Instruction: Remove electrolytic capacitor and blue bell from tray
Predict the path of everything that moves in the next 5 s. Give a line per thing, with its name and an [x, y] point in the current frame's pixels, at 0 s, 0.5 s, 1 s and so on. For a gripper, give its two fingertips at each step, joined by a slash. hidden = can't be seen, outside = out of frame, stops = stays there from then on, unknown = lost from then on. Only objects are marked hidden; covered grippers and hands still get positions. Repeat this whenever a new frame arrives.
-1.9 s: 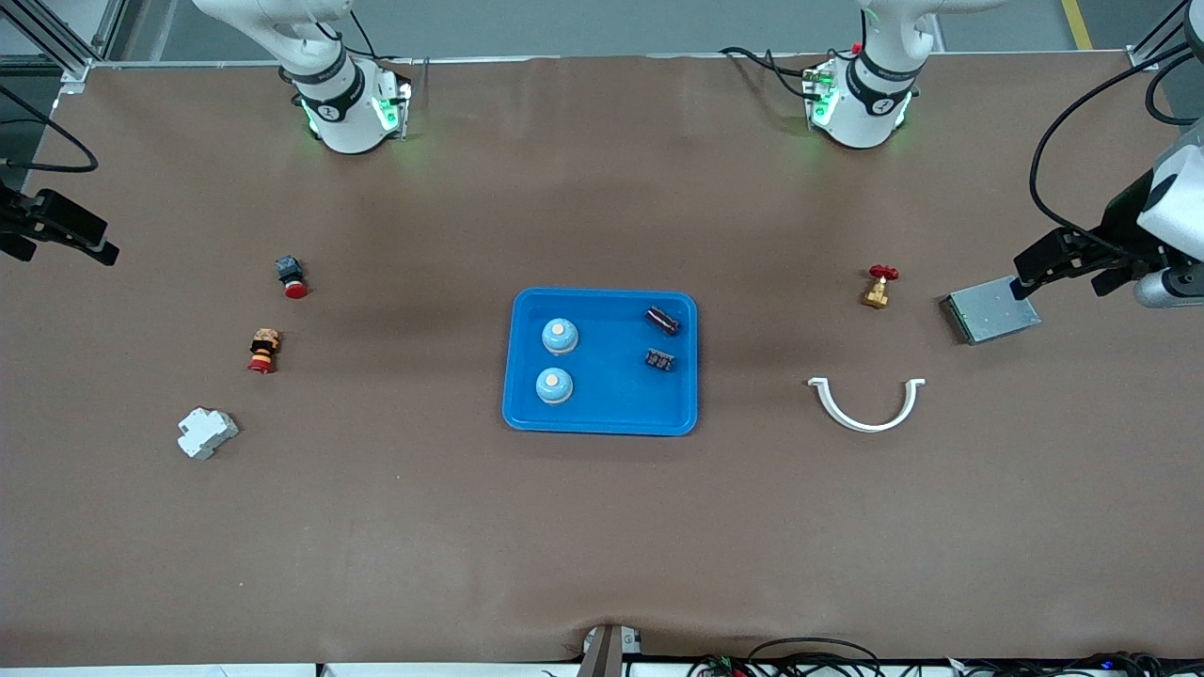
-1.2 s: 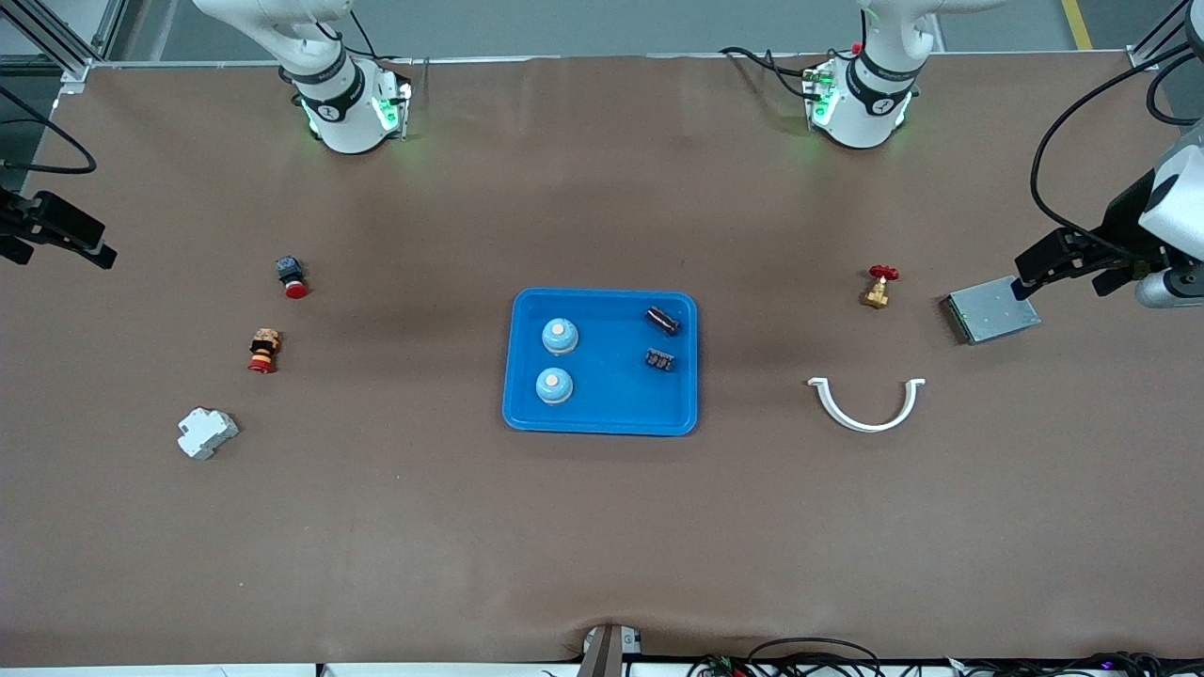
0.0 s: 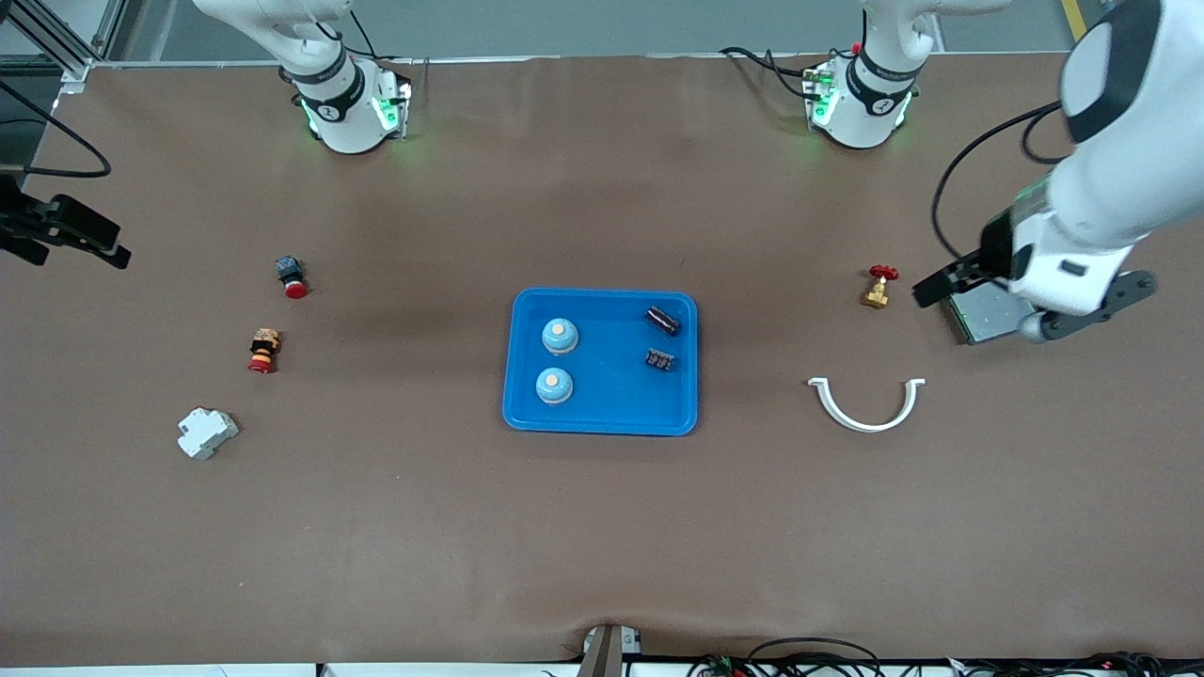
robot's left gripper: [920, 300]/[980, 272] [831, 354]/[878, 315] [775, 413]/[802, 363] [719, 420]/[738, 368] [673, 406]/[688, 356] [665, 400]/[679, 351] [657, 392]/[672, 345] stops
robot's right gripper: [50, 259]/[126, 262] [206, 266]/[269, 277] [377, 269]/[426, 292] [472, 289]/[514, 315] [508, 309]/[547, 336] [526, 319]/[564, 347] [533, 323]/[570, 351] [536, 326]/[573, 353] [546, 333]/[569, 350] [554, 330]/[578, 346] [564, 319]/[596, 341]

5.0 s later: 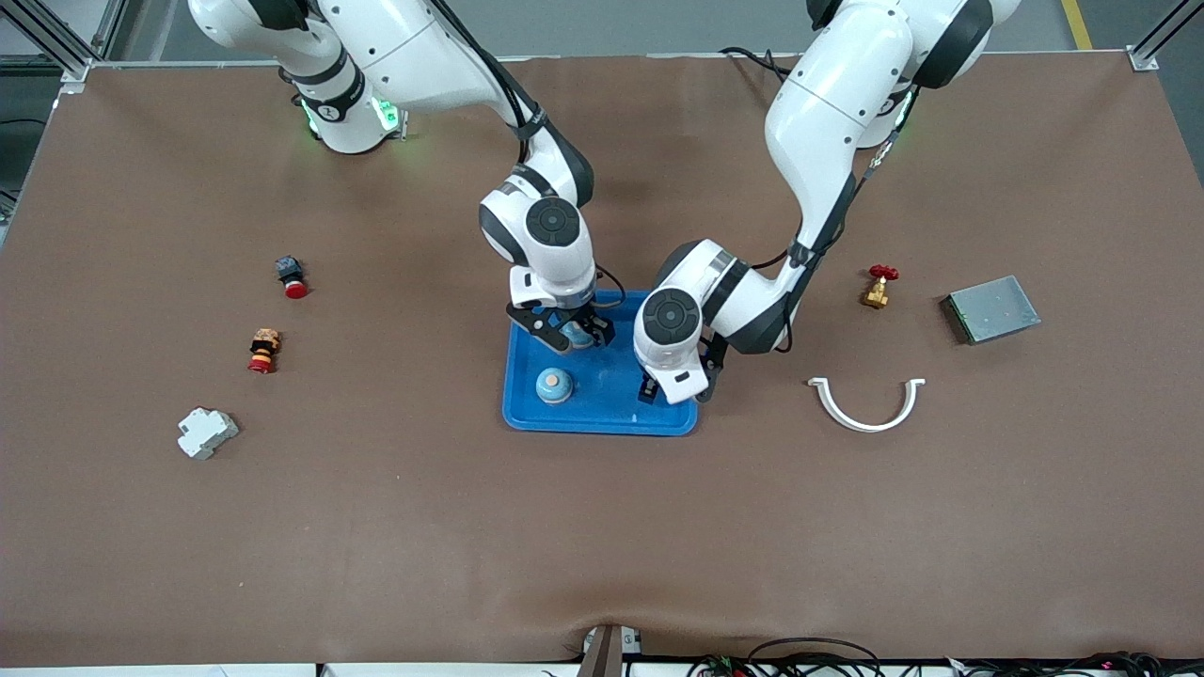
blue bell: [578, 333] [579, 333] [576, 338] [576, 338] [528, 345] [473, 350] [381, 339] [335, 338] [306, 340] [316, 348] [320, 350]
small black electronic component: hidden hidden hidden [698, 384] [780, 351] [863, 322] [899, 342] [882, 363] [873, 372] stops
robot's left gripper: [652, 389]/[666, 346] [655, 380]/[660, 364] [661, 385]/[667, 368] [701, 381]/[709, 363] [772, 342]/[784, 326] [858, 327]/[873, 314] [892, 349]/[907, 339] [875, 370]/[890, 361] [868, 377]/[883, 369] stops
robot's right gripper: [564, 318]/[597, 341] [572, 318]/[598, 336] [560, 320]/[596, 346] [567, 328]/[592, 346] [544, 342]/[570, 360] [460, 338]/[492, 352] [365, 331]/[399, 337] [316, 333]/[349, 334] [288, 336]/[320, 335] [297, 344]/[328, 343] [303, 347]/[333, 347]

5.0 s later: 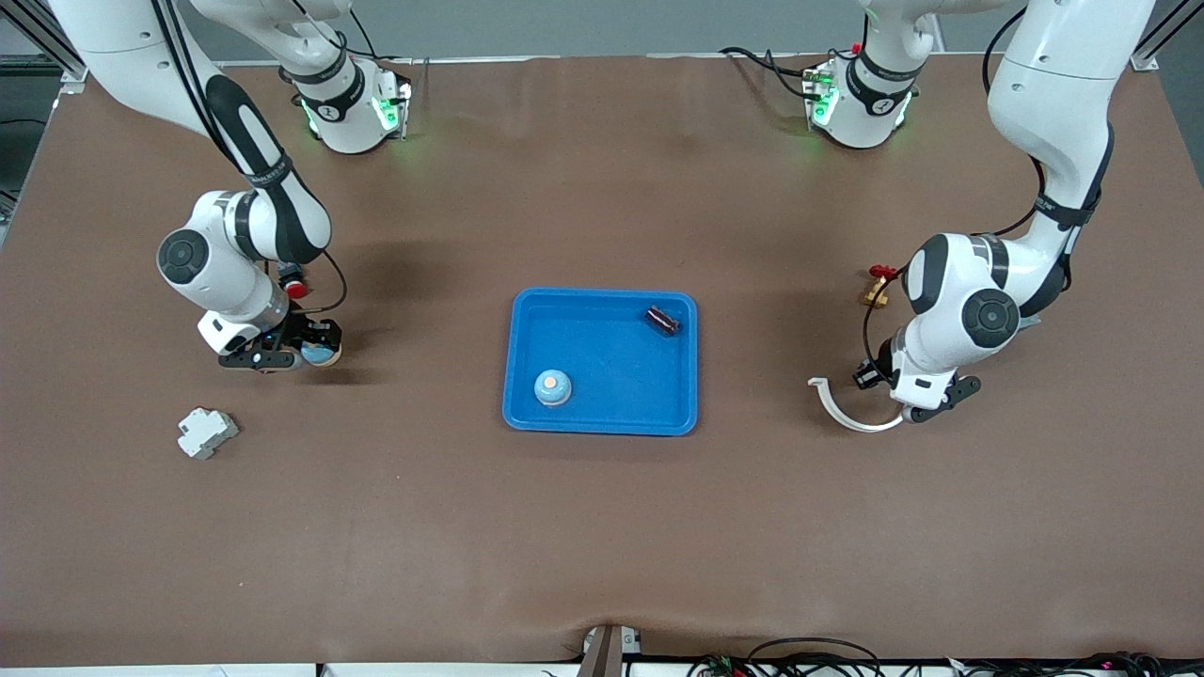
robot's left gripper: [863, 380]/[879, 371] [854, 381]/[890, 361] [870, 368]/[913, 343] [852, 358]/[896, 326] [797, 373]/[831, 330] [739, 388]/[764, 338] [694, 393]/[710, 343] [675, 393]/[685, 344] [658, 381]/[671, 334] [647, 366]/[662, 321] [651, 359]/[667, 314]
robot's right gripper: [303, 347]/[333, 347] [304, 349]/[334, 350] [300, 354]/[345, 355] [379, 359]/[424, 368] [462, 362]/[507, 380] [500, 375]/[544, 397] [523, 368]/[566, 391] [531, 370]/[572, 393] [534, 373]/[575, 396] [534, 376]/[575, 399] [541, 383]/[569, 399]

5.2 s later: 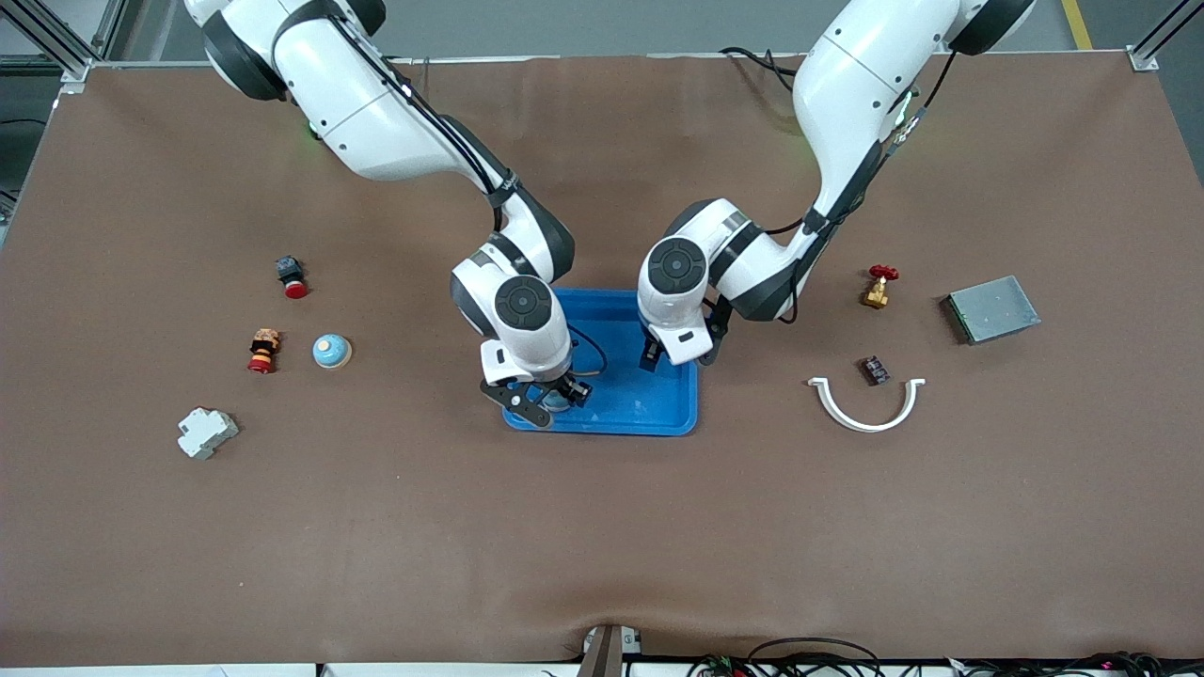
blue bell: [555, 393] [535, 379] [435, 361] [384, 350] stops
dark cylindrical electrolytic capacitor: hidden hidden hidden hidden hidden [647, 342] [647, 344] [710, 361] [775, 378] [837, 397] [875, 419]
robot's left gripper: [653, 359]/[668, 315] [656, 360]/[671, 316] [657, 361]/[672, 317] [652, 358]/[669, 315] [655, 358]/[668, 325] [658, 353]/[664, 338] [658, 358]/[663, 343] [677, 367]/[683, 350] [761, 387]/[768, 369] [856, 420]/[862, 401] [890, 439]/[895, 421]
robot's right gripper: [543, 384]/[572, 401] [521, 372]/[554, 387] [419, 356]/[453, 364] [370, 346]/[403, 351] [356, 344]/[388, 348] [361, 348]/[392, 352] [361, 349]/[391, 353] [357, 348]/[392, 354] [351, 349]/[395, 355] [335, 349]/[382, 356] [305, 359]/[356, 367]

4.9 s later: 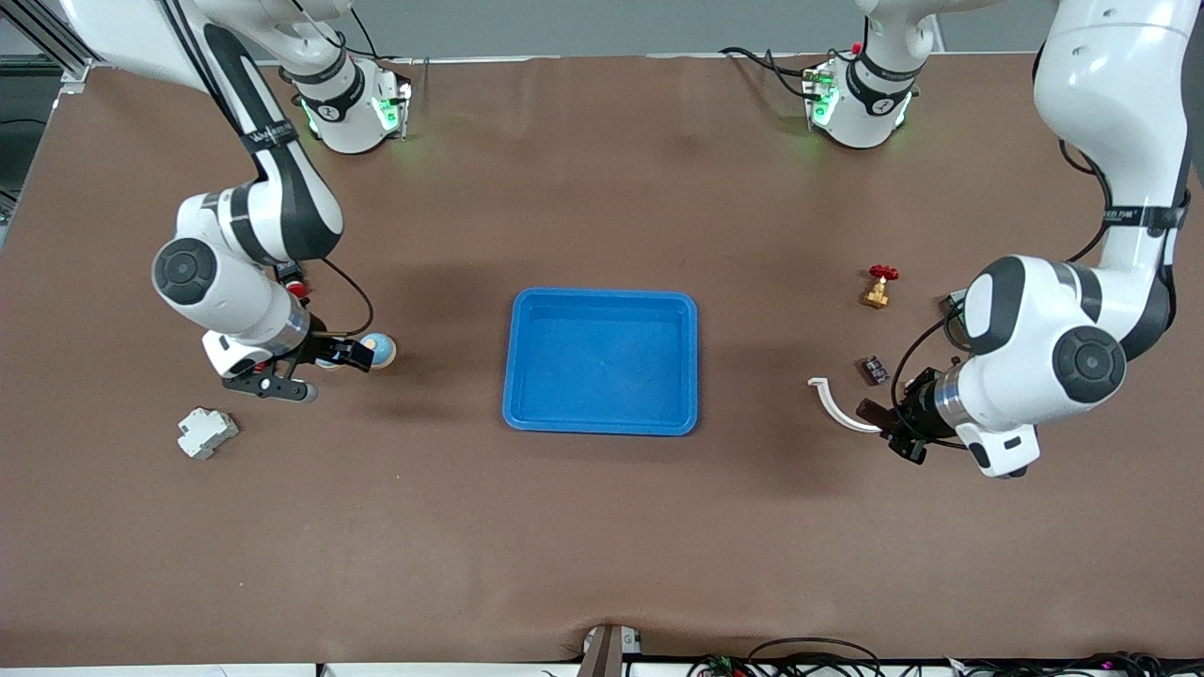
dark cylindrical electrolytic capacitor: [875, 414] [875, 434] [877, 441] [879, 448] [879, 453] [876, 456] stops
robot's left gripper: [890, 436]/[895, 417] [888, 453]/[892, 435] [888, 454]/[893, 437] [894, 462]/[898, 445] [891, 470]/[891, 452] [887, 473]/[887, 455] [889, 477]/[889, 453] [895, 493]/[895, 442] [916, 495]/[918, 442] [980, 471]/[997, 417] [1012, 422]/[1056, 382]
robot's right gripper: [315, 358]/[365, 366] [259, 363]/[314, 369] [208, 341]/[268, 344] [129, 309]/[198, 309] [89, 277]/[163, 277] [67, 245]/[145, 246] stops

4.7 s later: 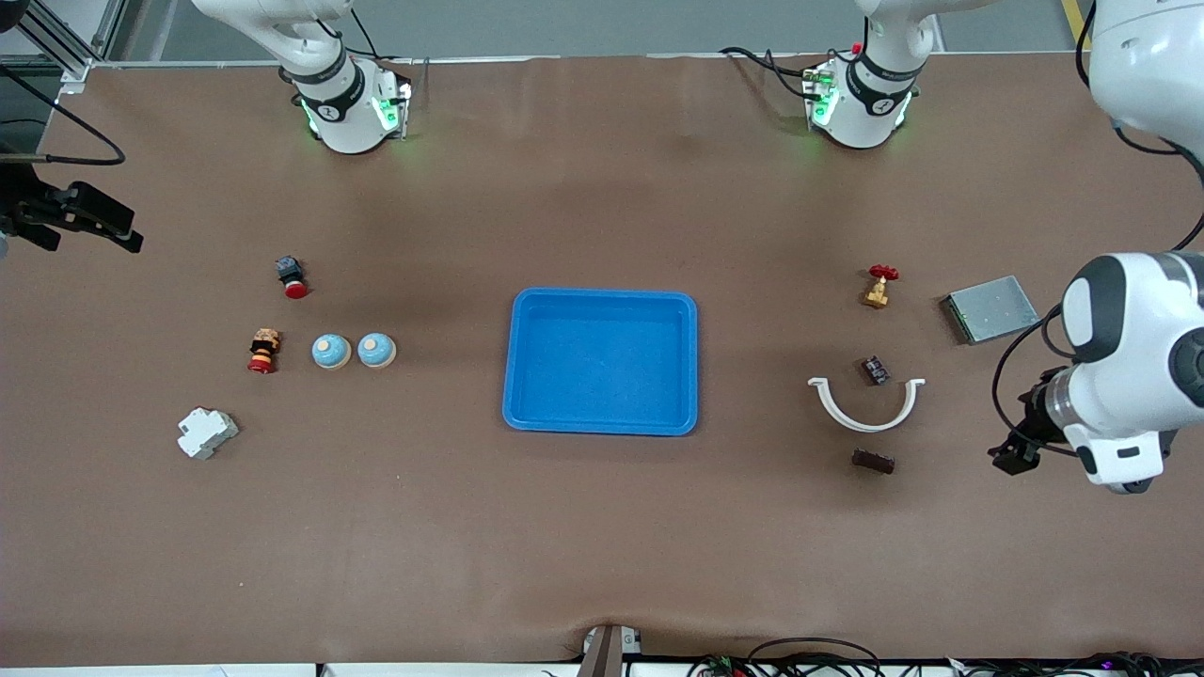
robot's left gripper: [1001, 453]/[1029, 403] [1027, 392]/[1084, 362] [1055, 344]/[1127, 320] [1068, 334]/[1144, 315] [1066, 326]/[1147, 320] [1068, 331]/[1146, 324] [1053, 334]/[1131, 328] stops
robot's right gripper: [61, 244]/[138, 246] [61, 245]/[137, 246] [59, 244]/[134, 247] [63, 241]/[135, 246] [64, 239]/[135, 245] [66, 238]/[137, 243] [73, 231]/[144, 236] [74, 228]/[145, 232] [74, 227]/[145, 231] [58, 218]/[132, 221] [55, 218]/[130, 221]

